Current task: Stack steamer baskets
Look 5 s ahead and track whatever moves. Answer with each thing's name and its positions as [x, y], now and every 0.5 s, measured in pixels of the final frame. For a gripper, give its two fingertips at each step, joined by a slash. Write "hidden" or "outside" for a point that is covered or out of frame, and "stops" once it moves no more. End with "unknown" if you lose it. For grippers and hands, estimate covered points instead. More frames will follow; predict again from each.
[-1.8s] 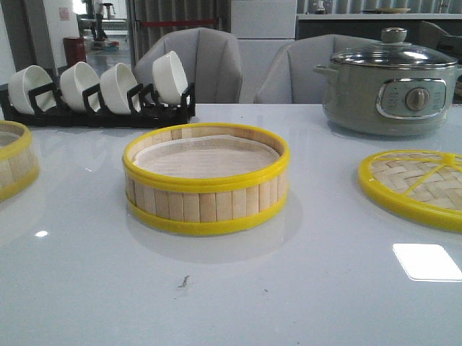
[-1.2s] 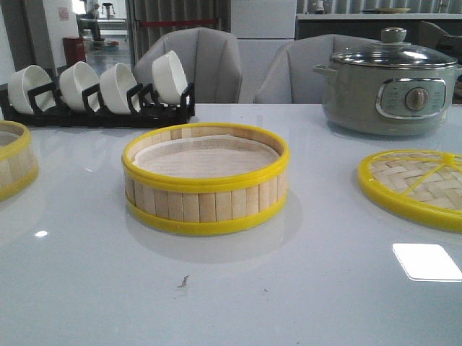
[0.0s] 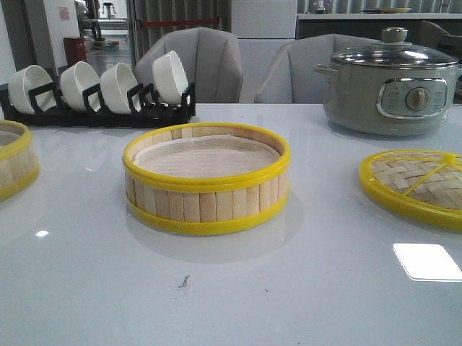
bamboo steamer basket with yellow rims: [0, 160] [0, 160] [0, 160] [0, 160] [2, 154] [5, 146] [81, 113] [196, 130] [204, 133] stops
robot's left gripper: outside outside/[30, 103] [26, 129]/[63, 131] [19, 157]/[55, 159] [32, 175]/[53, 176] [44, 161]/[53, 162] [158, 77]/[167, 78] [268, 128]/[278, 130] [283, 144]/[293, 147] [281, 141]/[301, 148] [278, 133]/[310, 143]

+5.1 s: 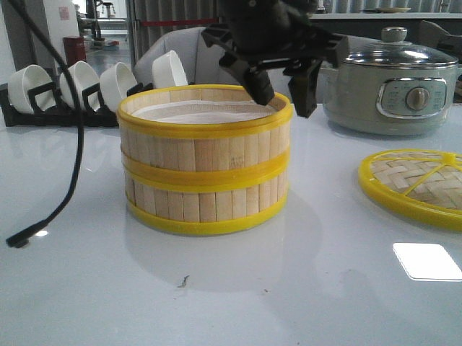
robot's left gripper: [280, 122]/[313, 132] [294, 35]/[307, 37] outside outside outside outside outside stops

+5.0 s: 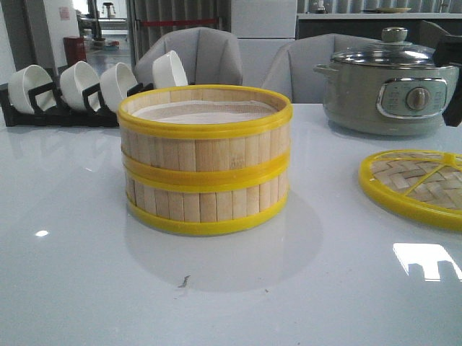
woven steamer lid with yellow rim: [442, 187] [442, 187] [442, 187] [440, 187] [431, 174] [399, 102] [265, 55] [198, 79] [200, 87] [203, 83] [204, 91]
robot's right gripper: outside [461, 140]/outside [460, 139]/outside [459, 148]/outside [448, 147]/outside [430, 57]/[449, 59] outside [209, 43]/[226, 44] [214, 41]/[230, 41] [220, 34]/[236, 35] [219, 51]/[235, 51]

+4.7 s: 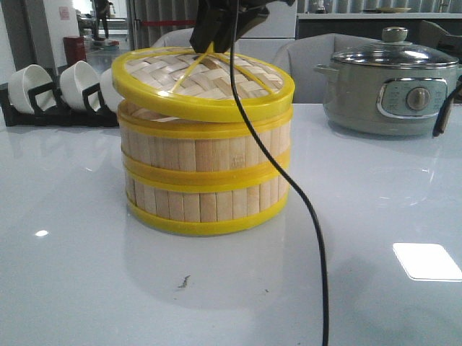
woven steamer lid with yellow rim: [203, 84] [204, 96] [205, 102] stops
robot's right gripper: [219, 39]/[235, 39] [219, 55]/[234, 55] [218, 58]/[234, 58] [212, 55]/[237, 55] outside outside outside stops

